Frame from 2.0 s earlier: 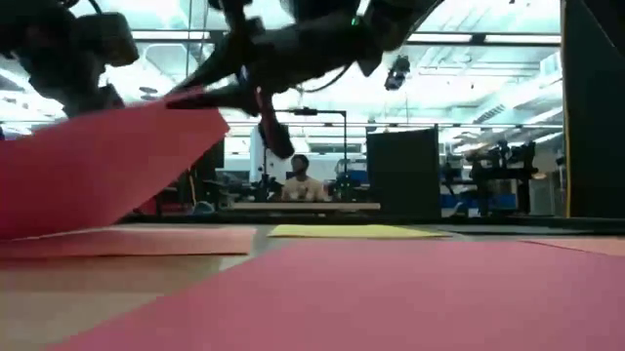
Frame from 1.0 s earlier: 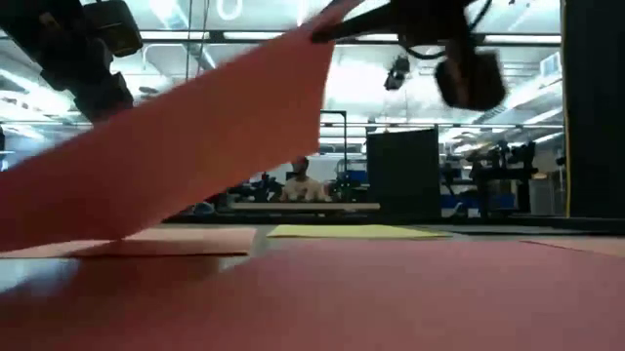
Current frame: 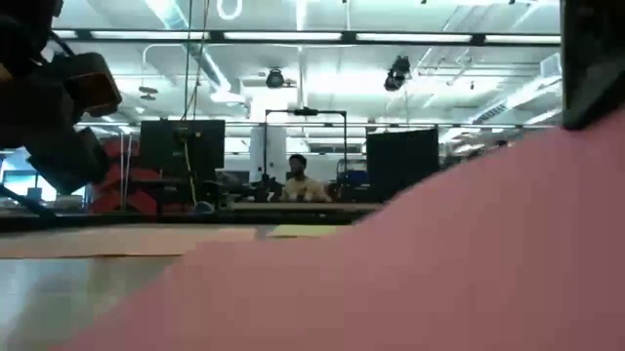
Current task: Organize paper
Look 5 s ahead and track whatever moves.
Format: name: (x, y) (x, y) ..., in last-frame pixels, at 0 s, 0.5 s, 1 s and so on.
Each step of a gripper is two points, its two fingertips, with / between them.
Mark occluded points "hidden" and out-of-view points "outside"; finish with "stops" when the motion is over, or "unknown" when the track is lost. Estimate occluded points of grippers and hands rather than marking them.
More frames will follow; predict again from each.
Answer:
pink paper sheet: (439, 255) (435, 255) (422, 266) (412, 275) (403, 280) (394, 286) (391, 288) (391, 288) (391, 288) (387, 287) (393, 286)
salmon paper sheet: (127, 241) (127, 241) (127, 241) (120, 241) (102, 241) (83, 241) (76, 241) stops
robot's left gripper: (95, 179)/(88, 170) (99, 176)/(91, 167) (99, 178)/(92, 169) (97, 188)/(90, 179) (58, 258)/(55, 256) outside (30, 179)/(30, 179) (118, 239)/(118, 239) (178, 266)/(178, 266) (187, 273)/(187, 273) (209, 268)/(209, 268)
robot's right gripper: (579, 133)/(579, 133) (521, 150)/(521, 150) (578, 190)/(578, 191) (607, 192)/outside (527, 137)/(545, 157) (512, 149)/(524, 164) (535, 161)/(536, 169) (595, 223)/(592, 222) (566, 249)/(566, 249) (516, 255)/(516, 255) (498, 253)/(498, 253)

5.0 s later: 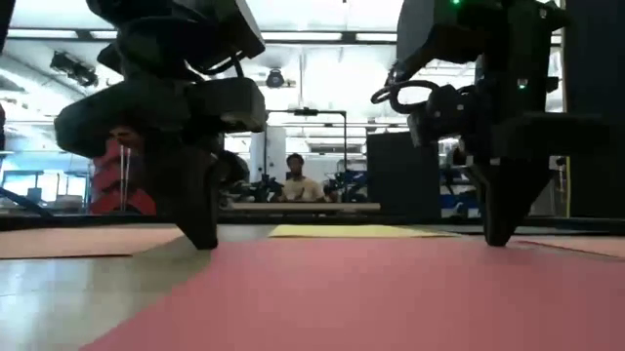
robot's left gripper: (209, 268)/(209, 268) (213, 267)/(213, 267) (222, 264)/(222, 264) (216, 245)/(216, 245) (254, 220)/(254, 220) (331, 218)/(331, 218) (370, 233)/(370, 233) (368, 239)/(368, 239) (371, 239)/(371, 239) (388, 225)/(388, 225) (388, 196)/(388, 196)
robot's right gripper: (498, 253)/(498, 253) (505, 253)/(505, 253) (499, 252)/(499, 252) (492, 244)/(492, 243) (486, 175)/(486, 175) outside outside outside outside outside outside

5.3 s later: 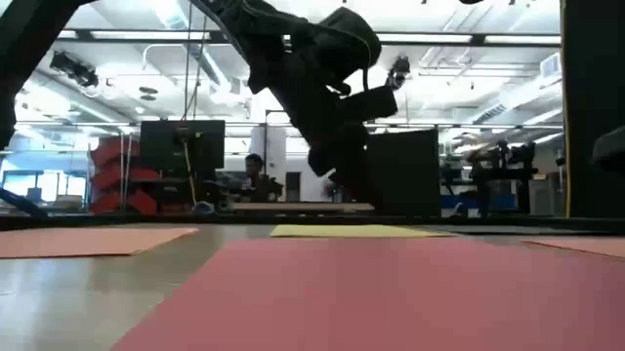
pink paper sheet: (386, 286) (385, 286) (384, 286) (383, 284) (386, 273) (383, 280) (381, 285) stops
robot's left gripper: (383, 208)/(383, 208) (381, 208)/(381, 208) (378, 244)/(378, 244) (389, 245)/(389, 245) (394, 243)/(394, 243) (394, 241)/(394, 241) (403, 224)/(403, 224) (355, 126)/(355, 126) (219, 199)/(219, 199) (204, 256)/(204, 256) (214, 274)/(214, 274)
robot's right gripper: outside outside outside outside outside outside outside outside (528, 219)/(528, 219) (510, 232)/(510, 232) (515, 256)/(515, 256)

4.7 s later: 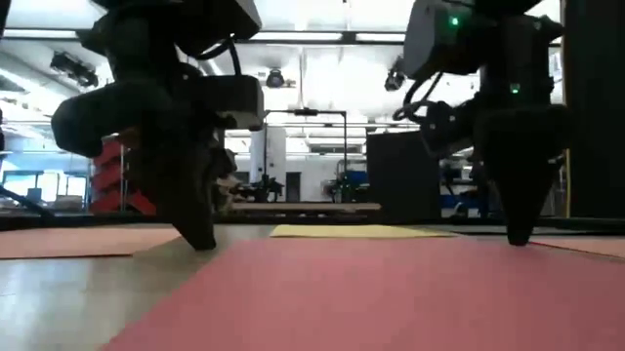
robot's left gripper: (200, 276)/(200, 276) (222, 272)/(222, 272) (245, 266)/(245, 266) (241, 267)/(241, 267) (220, 238)/(220, 238) (143, 191)/(143, 191) (114, 217)/(114, 217) (168, 175)/(168, 175) (237, 63)/(237, 62) outside (72, 211)/(72, 211)
robot's right gripper: (521, 249)/(521, 249) (514, 256)/(514, 256) (524, 258)/(524, 258) (541, 249)/(541, 249) (536, 219)/(536, 219) (349, 116)/(349, 116) (285, 109)/(285, 109) (271, 96)/(271, 96) (270, 94)/(270, 94) (271, 96)/(271, 96) (229, 104)/(229, 104)

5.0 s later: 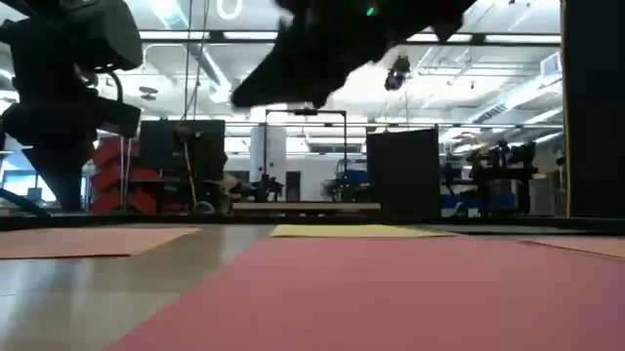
salmon paper sheet: (76, 241) (87, 241) (99, 242) (106, 242) (109, 236) (115, 222) (115, 217) (117, 225) (126, 210) (135, 195) (135, 195)
orange paper sheet: (73, 244) hidden hidden hidden hidden hidden hidden (119, 229) (126, 214) (133, 199) (133, 199)
black paper sheet: hidden hidden hidden hidden hidden (94, 240) (103, 235) (123, 234) (130, 220) (137, 207) (137, 207)
robot's left gripper: (72, 211)/(72, 211) (47, 221)/(47, 221) (81, 263)/(81, 263) (95, 262)/(95, 262) (95, 262)/(95, 262) (96, 262)/(96, 262) (96, 262)/(96, 262) (96, 262)/(96, 262) (157, 227)/(157, 227) (223, 151)/(223, 151) (224, 150)/(224, 150)
robot's right gripper: (229, 104)/(229, 104) (157, 174)/(163, 173) (161, 184)/(173, 178) (158, 237)/(170, 221) (171, 254)/(185, 230) (183, 231)/(197, 206) (190, 219)/(197, 187) (169, 224)/(170, 194) (171, 221)/(171, 220) (176, 222)/(176, 222) (178, 226)/(178, 226)

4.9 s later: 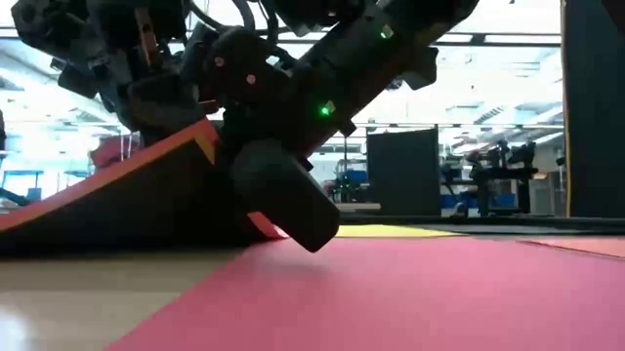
salmon paper sheet: (135, 195) (135, 195) (135, 203) (131, 197) (122, 185) (121, 185) (120, 184) stops
orange paper sheet: (133, 199) (133, 199) (133, 206) (129, 200) (120, 189) (119, 188) (118, 187) stops
black paper sheet: (137, 207) (137, 207) (137, 213) (133, 208) (123, 197) (122, 196) (121, 195) stops
robot's left gripper: (224, 150)/(224, 150) (225, 149)/(225, 149) (142, 148)/(142, 148) (137, 113)/(137, 113) (109, 122)/(109, 122) (120, 51)/(120, 51) (97, 144)/(81, 142) (93, 157)/(61, 156) (87, 159)/(74, 160) (75, 162)/(75, 162) (67, 147)/(67, 147)
robot's right gripper: (178, 226)/(178, 226) (179, 227)/(179, 227) (180, 233)/(180, 233) (174, 232)/(174, 232) (156, 214)/(156, 214) (156, 212)/(156, 212) (154, 210)/(154, 210) (152, 208)/(152, 208) stops

